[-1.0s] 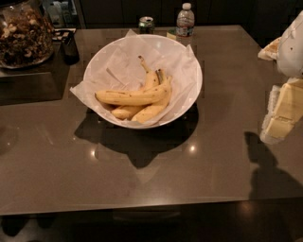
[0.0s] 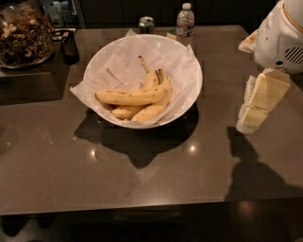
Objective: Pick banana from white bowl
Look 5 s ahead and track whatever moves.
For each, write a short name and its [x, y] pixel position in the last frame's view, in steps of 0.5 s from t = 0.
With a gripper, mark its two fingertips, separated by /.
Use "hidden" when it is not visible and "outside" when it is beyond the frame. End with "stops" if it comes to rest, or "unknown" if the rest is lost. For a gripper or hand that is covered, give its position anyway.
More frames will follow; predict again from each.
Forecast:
robot gripper: [244, 130]/[240, 48] [212, 122]/[202, 49] [187, 117]/[169, 52] [182, 115]/[166, 52] [166, 109]/[154, 50] [154, 106]/[145, 52] [149, 101]/[143, 64] [144, 98]/[140, 73] [140, 104]/[134, 77] [139, 106]/[135, 81] [140, 108]/[137, 86]

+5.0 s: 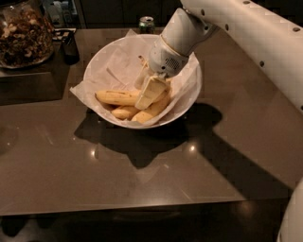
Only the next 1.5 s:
yellow banana: [134, 96] [136, 95] [138, 91] [140, 86]
robot gripper: [140, 108]/[137, 86] [140, 105]/[139, 87] [143, 101]/[143, 84] [147, 97]/[146, 78]

